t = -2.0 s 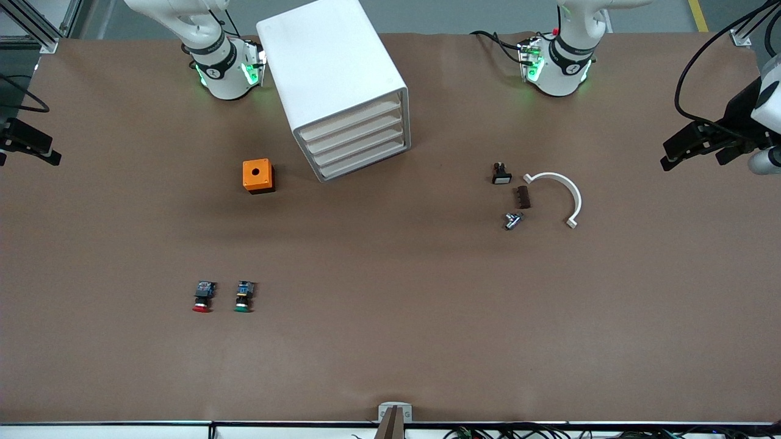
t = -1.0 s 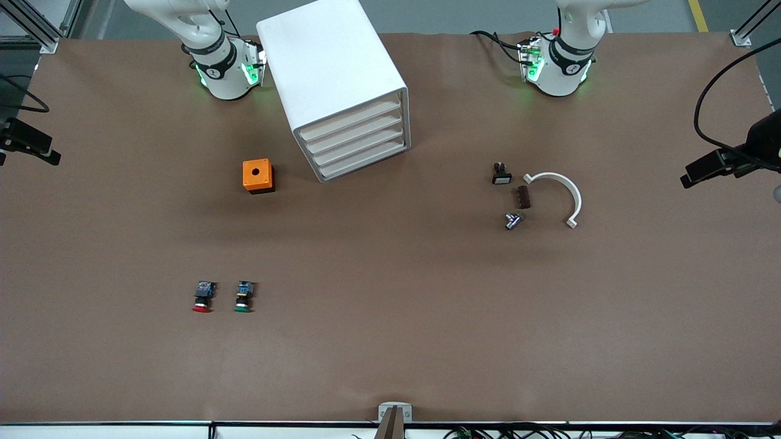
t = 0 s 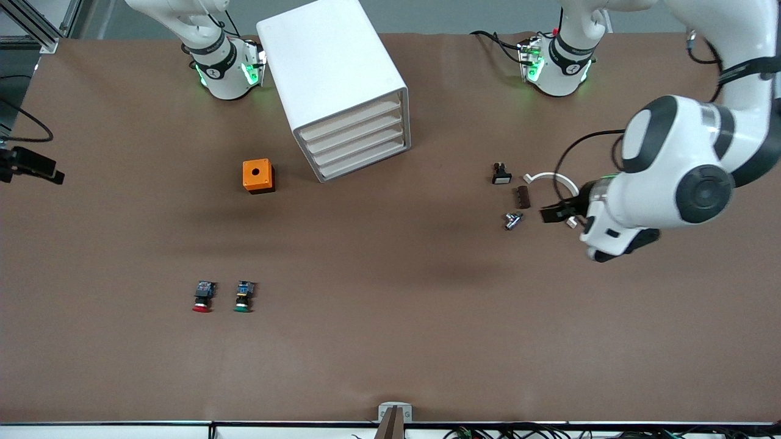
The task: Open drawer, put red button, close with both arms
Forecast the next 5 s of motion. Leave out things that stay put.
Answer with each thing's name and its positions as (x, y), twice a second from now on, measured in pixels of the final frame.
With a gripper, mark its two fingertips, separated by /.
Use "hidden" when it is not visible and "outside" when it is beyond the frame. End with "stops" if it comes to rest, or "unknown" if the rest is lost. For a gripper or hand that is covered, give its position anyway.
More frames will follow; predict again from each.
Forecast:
red push button: (204, 296) (204, 296) (204, 296) (204, 296) (204, 296) (204, 296) (204, 296) (205, 296) (186, 290) (196, 247) (271, 189)
white cabinet drawer: (342, 101) (342, 101) (342, 101) (342, 101) (342, 101) (342, 102) (342, 103) (343, 105) (349, 122) (358, 141) (361, 149)
robot's left gripper: (546, 211)/(583, 196) (453, 210)/(477, 180) (398, 191)/(408, 158) (384, 178)/(384, 151) (373, 148)/(372, 131) (373, 124)/(372, 113) (373, 117)/(373, 114) (375, 120)/(375, 118) (383, 140)/(383, 139) (393, 159)/(392, 157) (393, 171)/(393, 167)
robot's right gripper: (12, 178)/(60, 179) (47, 226)/(91, 228) (110, 258)/(147, 262) (148, 280)/(182, 284) (172, 288)/(204, 291) (182, 290)/(213, 293) (193, 288)/(222, 292) (201, 290)/(215, 292) (186, 282)/(200, 285) (199, 230)/(212, 239) (279, 173)/(290, 184)

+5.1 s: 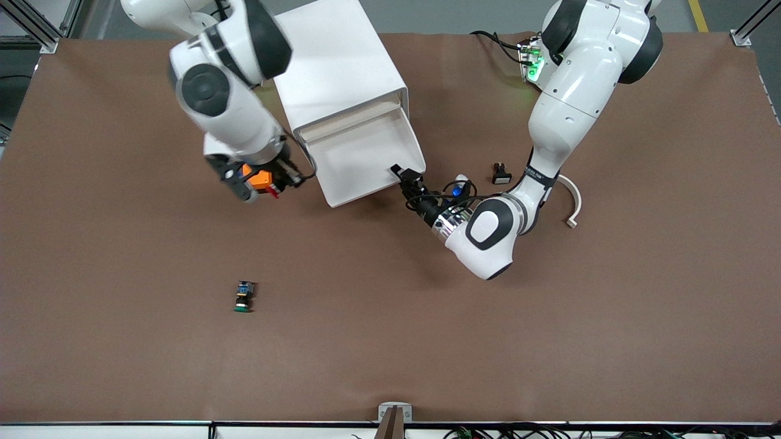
red push button: (279, 183) (342, 161) (366, 168) (375, 173) (378, 170) (378, 169) (377, 168) (377, 167) hidden hidden hidden
white cabinet drawer: (361, 150) (361, 150) (361, 150) (361, 150) (361, 150) (361, 150) (361, 150) (361, 150) (359, 144) (352, 128) (346, 111)
robot's left gripper: (393, 172)/(392, 166) (393, 197)/(398, 172) (403, 225)/(417, 192) (408, 246)/(429, 216) (409, 257)/(438, 237) (399, 257)/(430, 240) (394, 249)/(426, 234) (376, 222)/(408, 209) (362, 199)/(394, 187) (352, 182)/(382, 169) (342, 166)/(372, 152)
robot's right gripper: (288, 169)/(299, 180) (348, 150)/(357, 162) (371, 158)/(378, 171) (381, 163)/(387, 176) (385, 160)/(391, 172) (374, 150)/(387, 175) (316, 170)/(344, 196) (197, 206)/(238, 219) (116, 224)/(161, 225) (66, 219)/(112, 220) (39, 218)/(86, 216)

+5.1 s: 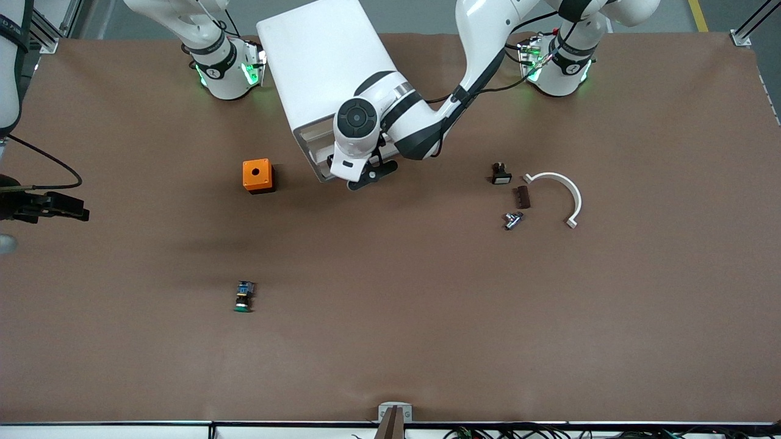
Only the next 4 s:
robot's left gripper: (340, 163)/(369, 149) (336, 155)/(364, 139) (336, 158)/(364, 142) (365, 195)/(398, 179) (496, 190)/(540, 180) (601, 195)/(645, 187) (637, 184)/(681, 179) (620, 176)/(663, 172) (636, 176)/(679, 171)
robot's right gripper: (38, 218)/(85, 216) (27, 217)/(75, 214) (20, 218)/(69, 214) outside/(47, 185) outside/(42, 173) (11, 174)/(64, 166) (11, 172)/(64, 164) (21, 175)/(75, 165) (17, 171)/(71, 163)

